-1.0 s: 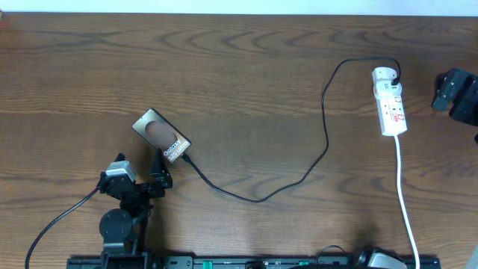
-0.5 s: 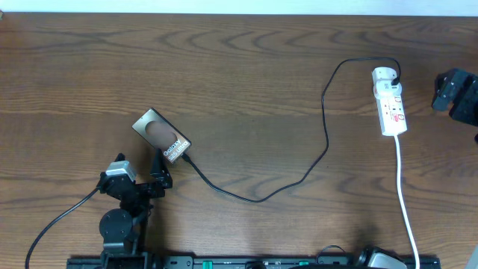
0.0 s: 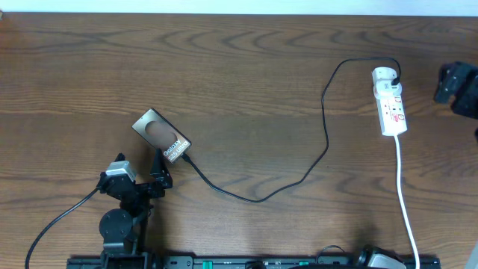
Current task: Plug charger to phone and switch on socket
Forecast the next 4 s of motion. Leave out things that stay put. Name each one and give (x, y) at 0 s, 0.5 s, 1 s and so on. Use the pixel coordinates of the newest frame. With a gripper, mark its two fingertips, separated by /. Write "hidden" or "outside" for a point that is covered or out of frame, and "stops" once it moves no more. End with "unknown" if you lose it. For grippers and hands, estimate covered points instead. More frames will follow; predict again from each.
robot's right gripper: (444, 66)/outside (399, 81)/(463, 74) (362, 132)/(415, 127) (348, 155)/(391, 150) stops

